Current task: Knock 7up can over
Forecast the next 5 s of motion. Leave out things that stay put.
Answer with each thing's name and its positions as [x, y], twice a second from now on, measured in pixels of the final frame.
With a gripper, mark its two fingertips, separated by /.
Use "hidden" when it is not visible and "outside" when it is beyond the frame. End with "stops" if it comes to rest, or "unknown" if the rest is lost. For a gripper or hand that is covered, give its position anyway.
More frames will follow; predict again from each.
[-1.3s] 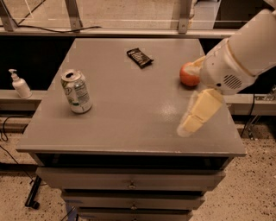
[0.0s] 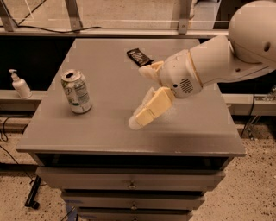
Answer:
silver and green 7up can: [76, 92] [76, 92] [76, 92] [76, 92] [76, 92] [76, 92] [81, 82] [90, 67] [93, 54] [99, 71] [109, 83]
robot gripper with yellow fingers: [132, 125]/[140, 70] [111, 127]/[125, 73] [91, 120]/[112, 69] [74, 112]/[101, 65] [63, 104]/[88, 70] [59, 97]/[78, 76] [66, 88]/[81, 66] [76, 74]/[88, 52] [81, 64]/[88, 44] [91, 83]/[96, 63] [103, 97]/[107, 77]

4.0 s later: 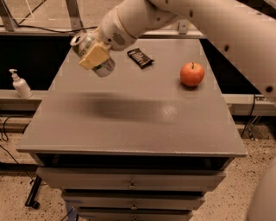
silver and green 7up can: [93, 54] [99, 71] [109, 83] [118, 92] [123, 96] [125, 98] [125, 98] [123, 99] [121, 101] stops
robot gripper with yellow fingers: [81, 64]/[88, 44] [91, 83]/[96, 63] [103, 97]/[107, 77] [113, 107]/[116, 86] [117, 111]/[120, 90] [118, 113]/[121, 91] [118, 114]/[121, 92] [118, 117]/[121, 88] [119, 127]/[123, 78] [129, 121]/[137, 71] [148, 114]/[157, 60]

